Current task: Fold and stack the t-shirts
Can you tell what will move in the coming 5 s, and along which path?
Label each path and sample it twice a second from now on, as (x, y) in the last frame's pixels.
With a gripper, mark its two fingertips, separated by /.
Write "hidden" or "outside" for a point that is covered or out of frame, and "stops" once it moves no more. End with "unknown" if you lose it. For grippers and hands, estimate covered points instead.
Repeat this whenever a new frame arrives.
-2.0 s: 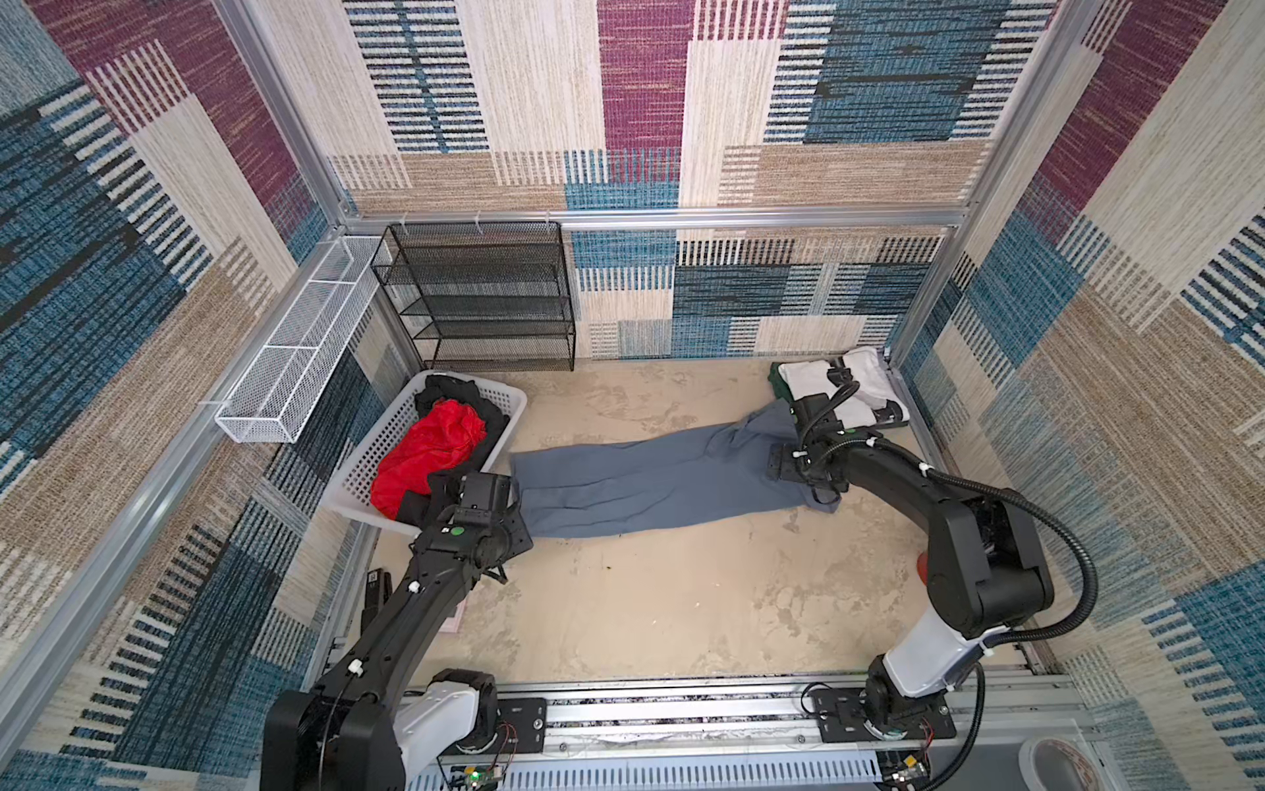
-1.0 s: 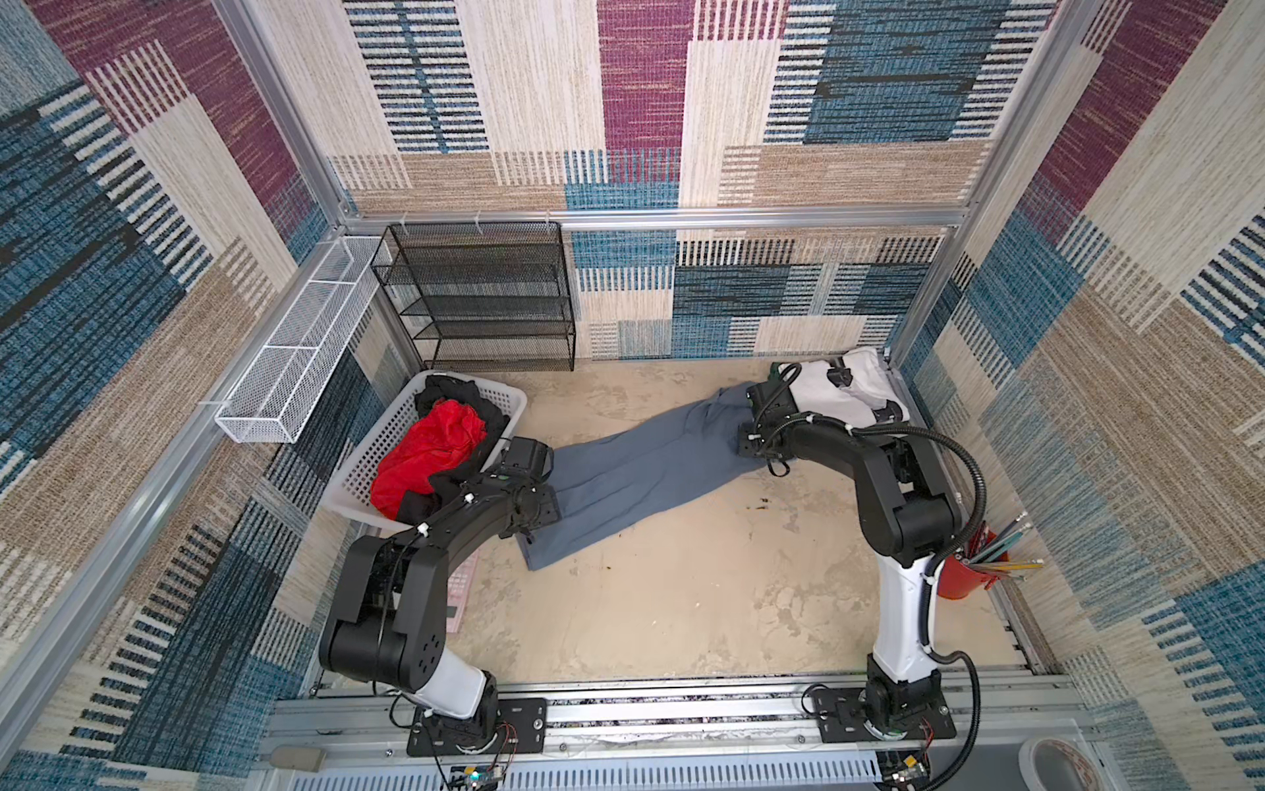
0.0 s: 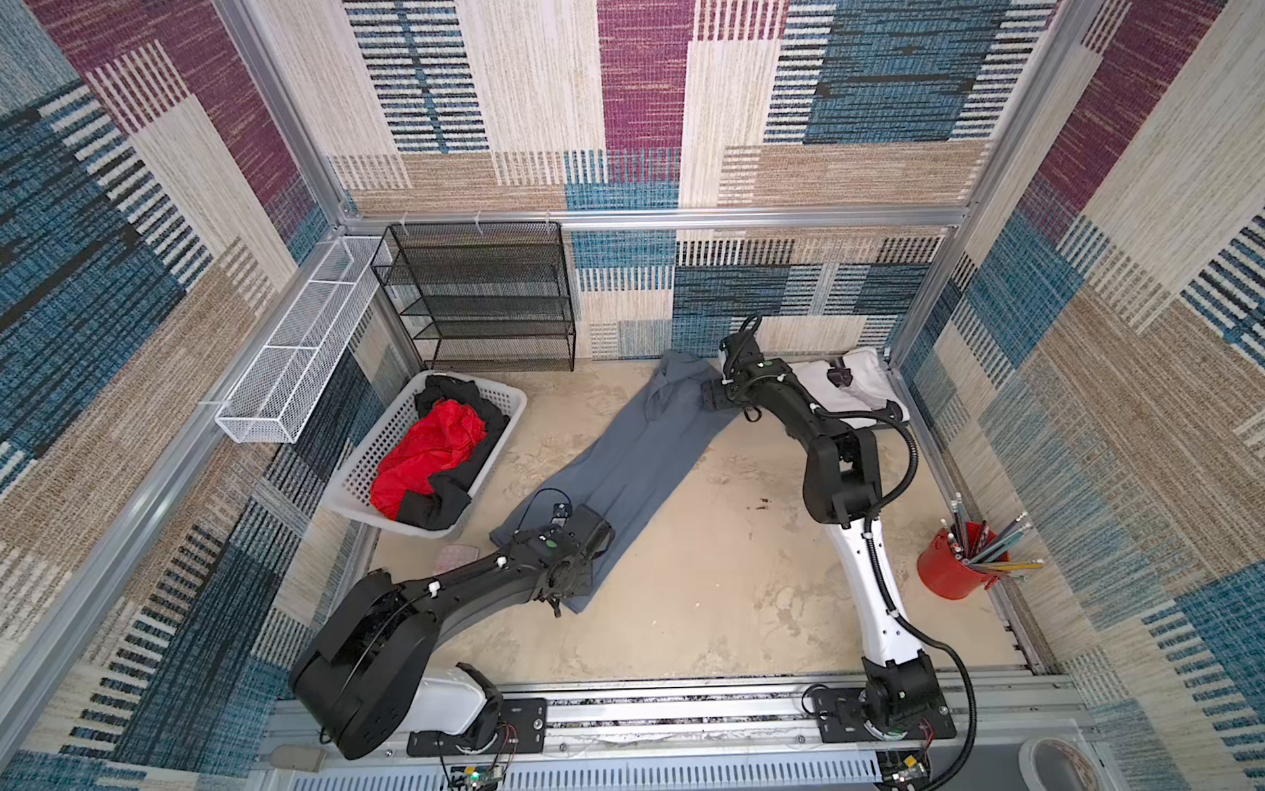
blue-gray t-shirt: (625, 471) (634, 497) (636, 502) (634, 502) (649, 502) (670, 502) stops
left gripper: (581, 591)/(573, 587) (612, 614)/(604, 610) (622, 622)/(614, 618) (632, 627)/(624, 623) (679, 625)/(671, 621) (725, 620)/(715, 615) (681, 613)/(667, 605) (637, 633)/(631, 620) (629, 641)/(626, 627) (626, 640)/(624, 634) (633, 629)/(631, 623)
right gripper: (714, 399)/(714, 392) (723, 404)/(723, 398) (724, 410)/(725, 404) (720, 393)/(722, 387) (733, 379)/(740, 368) (756, 386)/(771, 369) (761, 464)/(780, 448) (726, 564)/(752, 543) (717, 622)/(736, 602) (713, 635)/(718, 629) (723, 624)/(727, 618)

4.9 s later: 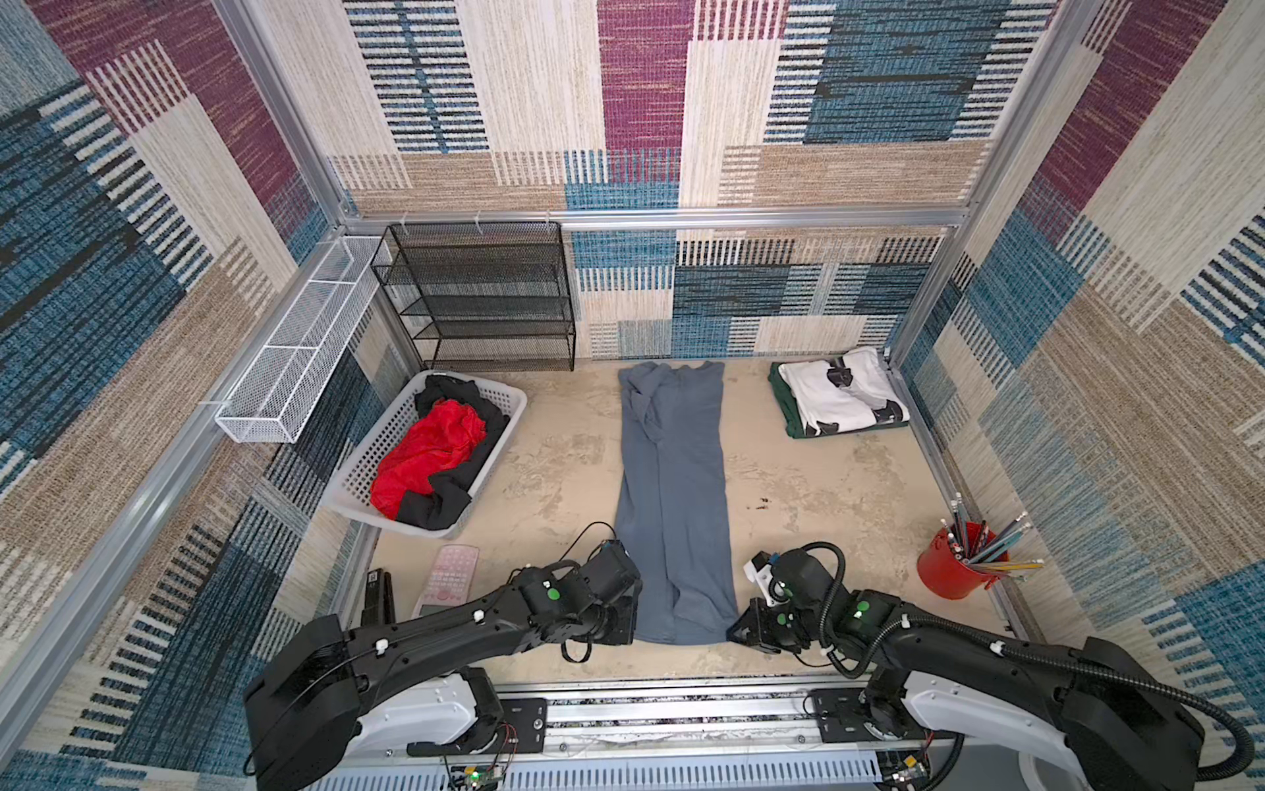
blue-gray t-shirt: (674, 502) (674, 481) (671, 461) (670, 449) (671, 446) (672, 445) (672, 445) (672, 445) (672, 443) (671, 447) (663, 470)
left gripper: (632, 639)/(630, 633) (634, 591)/(632, 583) (639, 512)/(637, 505) (640, 460)/(638, 454) (641, 442)/(638, 436) (639, 449)/(635, 441) (630, 479)/(626, 464) (629, 499)/(625, 483) (637, 505)/(633, 497) (634, 515)/(632, 509) (627, 546)/(625, 540)
right gripper: (725, 635)/(729, 629) (712, 579)/(716, 573) (703, 507)/(707, 501) (697, 467)/(701, 461) (698, 444)/(703, 437) (703, 447)/(713, 437) (711, 485)/(732, 470) (713, 508)/(737, 493) (705, 508)/(717, 500) (708, 514)/(714, 508) (710, 536)/(715, 530)

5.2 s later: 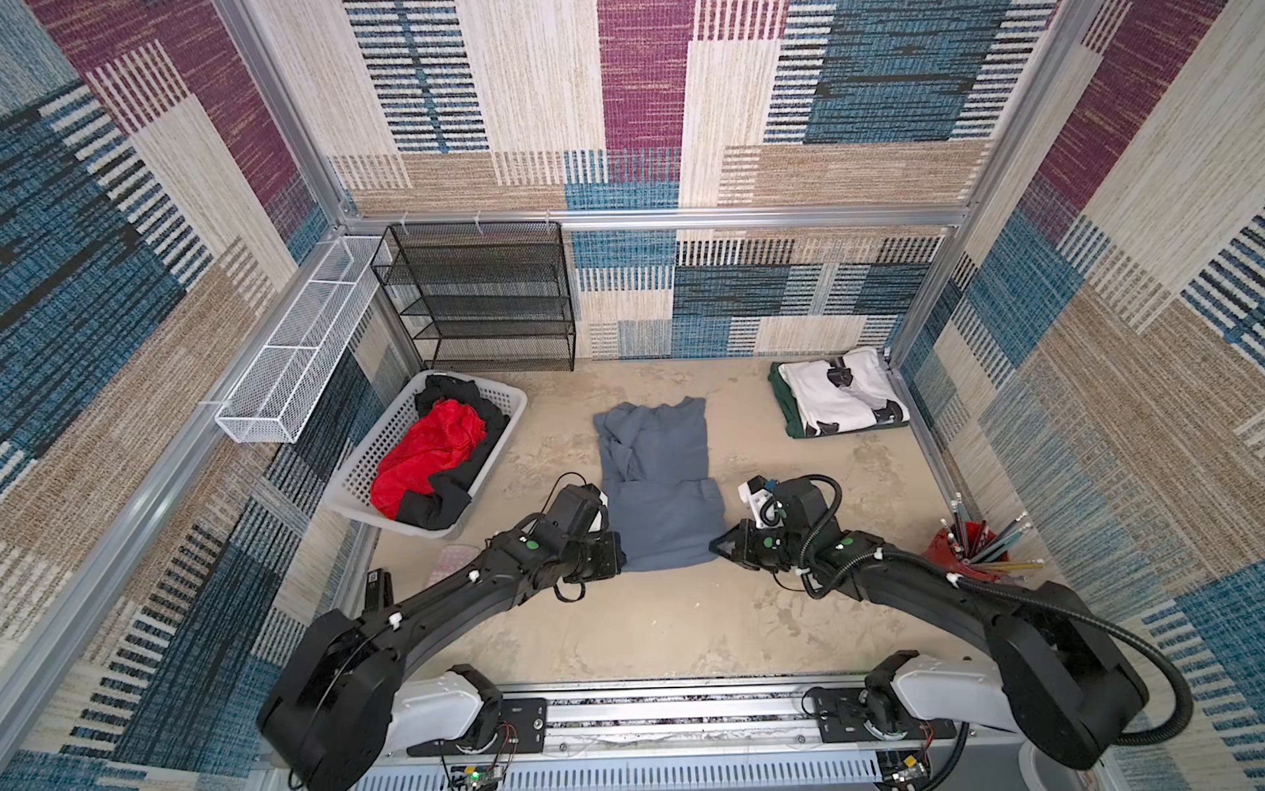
blue-gray t-shirt: (658, 484) (657, 488) (657, 492) (653, 490) (648, 482) (648, 481) (652, 475) (682, 447) (748, 398) (808, 356) (827, 365)
left gripper: (625, 564)/(623, 558) (619, 534)/(617, 527) (614, 504)/(612, 497) (608, 471)/(605, 463) (607, 434)/(604, 417) (609, 425)/(606, 395) (598, 458)/(593, 426) (591, 478)/(585, 445) stops
right gripper: (710, 548)/(714, 542) (705, 517)/(709, 511) (700, 487)/(704, 481) (690, 452)/(697, 444) (682, 436)/(695, 421) (682, 451)/(697, 434) (680, 446)/(692, 435) (713, 413)/(718, 407) (772, 362)/(775, 355) (827, 319)/(829, 311) (856, 331)/(859, 321)

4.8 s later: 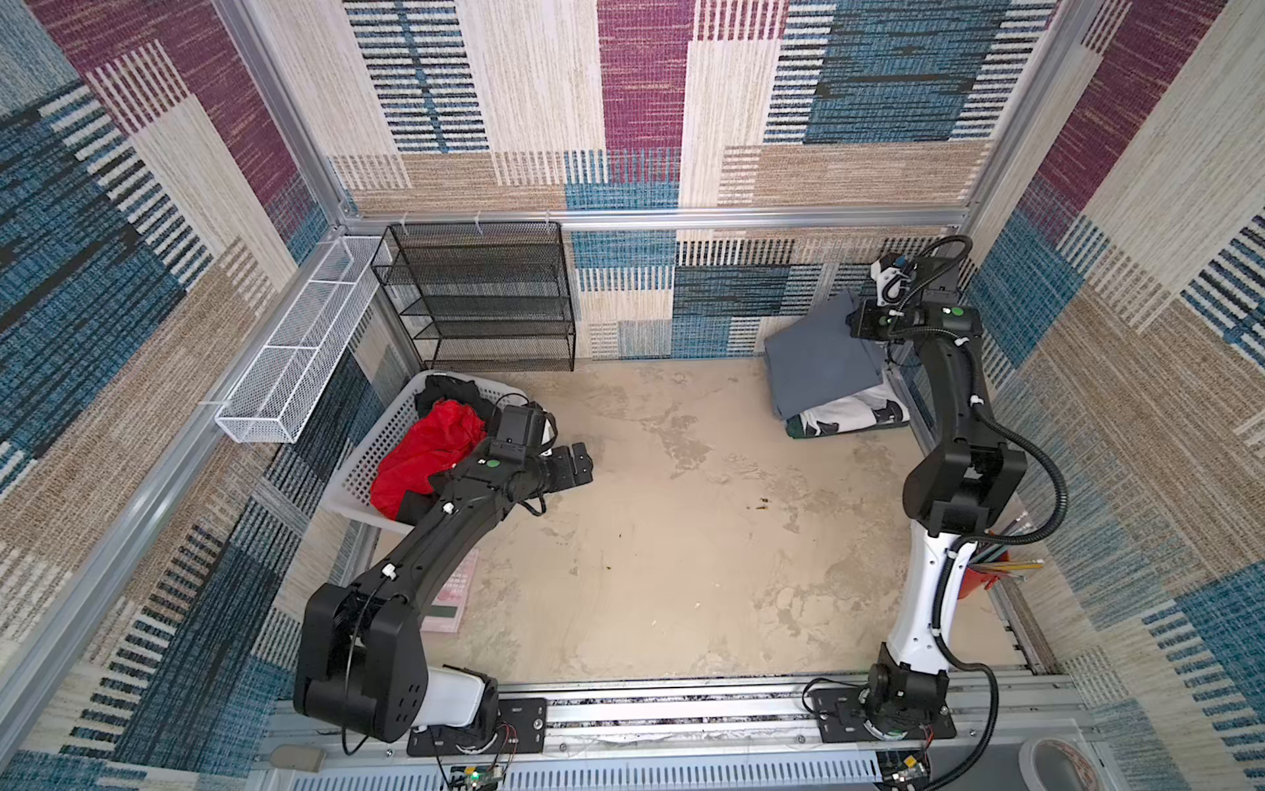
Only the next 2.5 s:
left gripper: (591, 481)/(583, 445) (582, 490)/(575, 454) (553, 519)/(549, 486) (534, 514)/(520, 477) (522, 494)/(510, 455) (522, 492)/(512, 453)
right gripper: (850, 322)/(852, 314) (866, 344)/(869, 332) (854, 392)/(865, 372) (834, 496)/(848, 459) (826, 492)/(836, 453) (806, 506)/(808, 463)

